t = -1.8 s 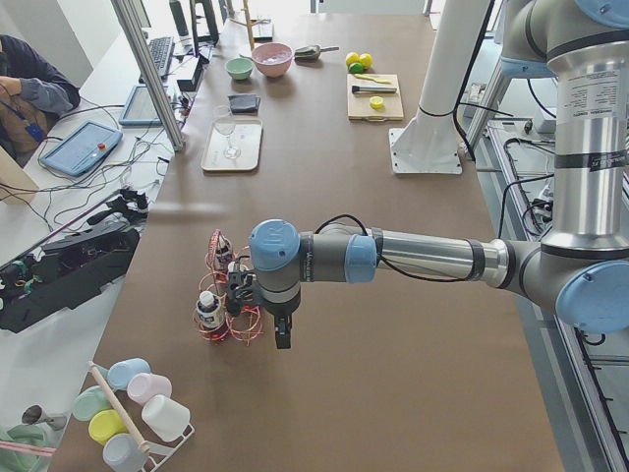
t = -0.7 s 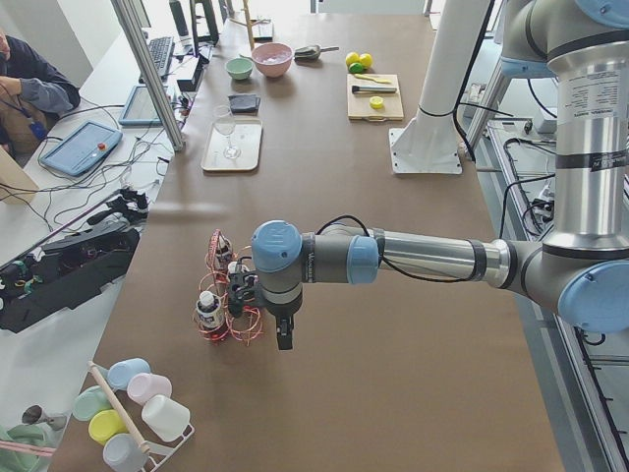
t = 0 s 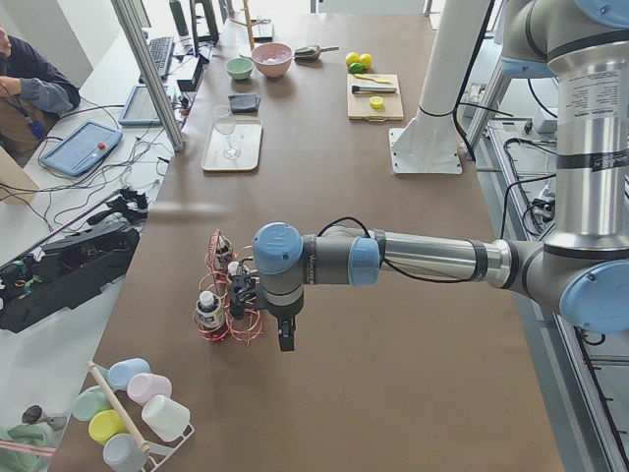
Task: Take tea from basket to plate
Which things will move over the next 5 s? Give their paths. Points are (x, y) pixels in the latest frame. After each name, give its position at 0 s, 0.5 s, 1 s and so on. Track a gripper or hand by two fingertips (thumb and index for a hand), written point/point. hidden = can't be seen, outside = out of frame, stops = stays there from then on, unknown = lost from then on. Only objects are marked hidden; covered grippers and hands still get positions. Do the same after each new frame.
robot's left gripper: (288, 344)/(288, 308) (288, 344)/(288, 307) (286, 342)/(286, 306) (282, 340)/(284, 303) (260, 327)/(274, 293) (231, 302)/(258, 276) (207, 274)/(243, 259) (178, 249)/(219, 244) (188, 251)/(227, 249) (199, 254)/(235, 252) (203, 245)/(237, 243)

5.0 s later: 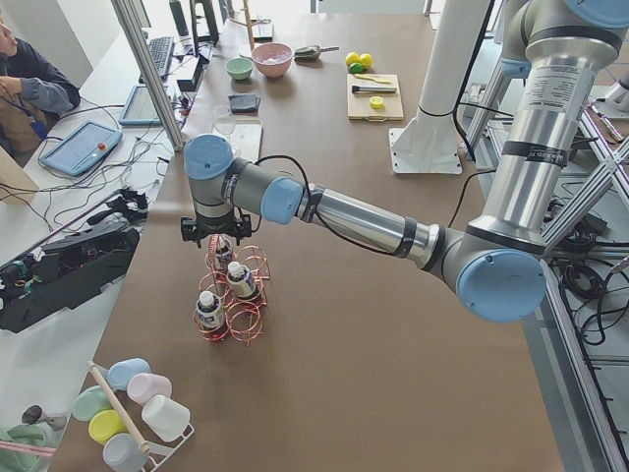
copper wire basket: (232, 292) (232, 292) (233, 291) (245, 286) (247, 265) (246, 240) (259, 197) (273, 164) (289, 147) (308, 137) (317, 132)
tea bottle with white cap: (225, 259) (225, 259) (225, 259) (229, 256) (228, 236) (226, 212) (242, 172) (258, 141) (276, 125) (295, 115) (305, 110)
tea bottle with white cap: (210, 315) (211, 314) (212, 314) (226, 310) (226, 288) (222, 262) (240, 216) (256, 183) (274, 164) (295, 151) (304, 144)
tea bottle with white cap: (243, 283) (243, 283) (244, 283) (254, 277) (256, 255) (256, 232) (270, 191) (283, 159) (300, 142) (318, 131) (327, 126)
person's hand: (2, 79)/(0, 85) (2, 79)/(0, 85) (2, 79)/(0, 85) (2, 79)/(0, 85) (2, 79)/(0, 85) (2, 79)/(0, 85) (2, 79)/(0, 85) (2, 79)/(0, 85) (2, 90)/(0, 98) (1, 108)/(1, 118) (5, 124)/(7, 134)
robot's left gripper: (203, 245)/(237, 244) (207, 247)/(236, 246) (214, 247)/(227, 247) (215, 243)/(224, 243) (217, 222)/(226, 222) (217, 186)/(226, 187) (237, 145)/(245, 145) (256, 113)/(263, 113) (280, 96)/(287, 96) (302, 85)/(308, 85) (309, 83)/(315, 83)
robot's right gripper: outside outside outside outside outside outside outside outside outside (315, 0)/outside (296, 9)/(292, 0)

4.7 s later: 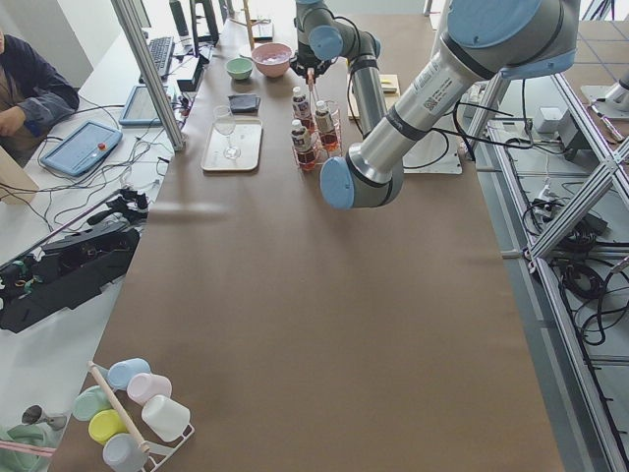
person's hand: (1, 116)/(1, 128) (9, 130)/(11, 140) (17, 144)/(22, 151) stops
robot's right gripper: (307, 3)/outside (293, 17)/(286, 9) (291, 40)/(280, 34) (291, 53)/(278, 48) (294, 63)/(279, 59) (304, 82)/(289, 77) (307, 90)/(291, 84) (302, 96)/(286, 89) (299, 100)/(286, 94) (295, 99)/(289, 96) (294, 88)/(289, 85)

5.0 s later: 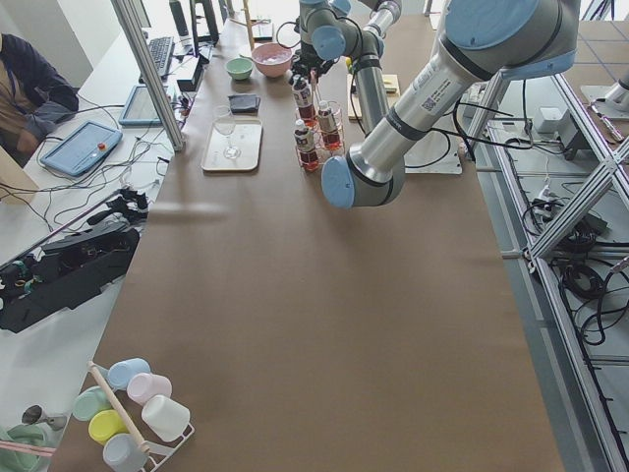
copper wire basket: (318, 132) (317, 130) (316, 129) (311, 130) (306, 132) (302, 134) (291, 142) (271, 167) (248, 198) (231, 229) (219, 258)
tea bottle with white cap: (304, 100) (289, 81) (275, 62) (260, 71) (244, 84) (229, 96) (234, 106) hidden hidden hidden (238, 112)
tea bottle with white cap: (306, 145) (304, 144) (303, 143) (299, 145) (294, 148) (290, 150) (277, 159) (254, 185) (226, 218) (206, 251) (193, 283)
tea bottle with white cap: (328, 126) (326, 124) (325, 123) (320, 125) (316, 127) (311, 129) (302, 136) (283, 161) (260, 193) (243, 223) (231, 252)
robot's left gripper: (309, 84)/(315, 84) (309, 84)/(315, 83) (309, 84)/(315, 84) (309, 83)/(315, 83) (305, 82)/(311, 82) (294, 86)/(300, 86) (274, 98)/(281, 98) (251, 113)/(259, 113) (228, 142)/(237, 143) (205, 182)/(214, 182) (191, 212)/(200, 213)
robot's right gripper: (294, 88)/(289, 85) (278, 66)/(273, 64) (260, 41)/(255, 39) (244, 36)/(239, 33) (217, 54)/(213, 50) (217, 77)/(214, 73) (224, 91)/(221, 87) (225, 92)/(222, 88) (228, 94)/(222, 86) (228, 94)/(222, 86) (228, 86)/(219, 75)

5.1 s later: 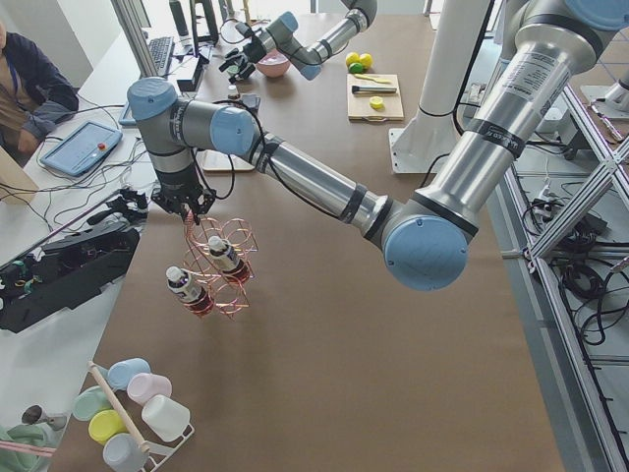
copper wire basket: (216, 265) (213, 285) (212, 297) (212, 296) stops
tea bottle with white cap: (190, 291) (186, 312) (184, 323) (184, 322) (184, 321) (184, 320) (184, 318) (186, 316) (191, 316) stops
tea bottle with white cap: (228, 260) (225, 278) (223, 289) (224, 288) (224, 287) (224, 287) (224, 286) (225, 285) (230, 284) hidden hidden
person's hand: (18, 146)/(23, 153) (18, 146)/(23, 153) (16, 137)/(19, 145) (10, 116)/(11, 124) (5, 96)/(4, 104) (3, 85)/(0, 93) (2, 83)/(0, 91) stops
robot's left gripper: (189, 221)/(198, 222) (182, 251)/(191, 251) (183, 261)/(192, 261) (184, 261)/(193, 261) (184, 257)/(193, 257) (184, 255)/(193, 256) (184, 255)/(193, 255) (178, 253)/(199, 254) (168, 249)/(206, 250) (173, 280)/(215, 270) (214, 316)/(247, 290)
robot's right gripper: (228, 83)/(219, 72) (244, 65)/(235, 55) (265, 47)/(261, 40) (287, 42)/(288, 35) (312, 30)/(314, 23) outside outside (319, 1)/outside stops

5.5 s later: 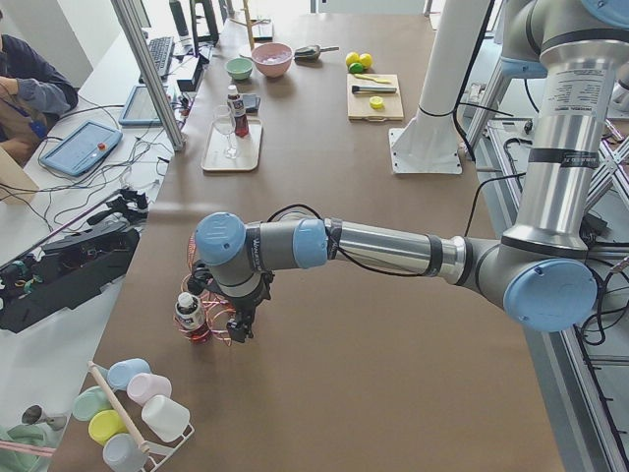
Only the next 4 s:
robot's left gripper: (249, 335)/(266, 301) (268, 348)/(278, 312) (270, 349)/(276, 312) stops

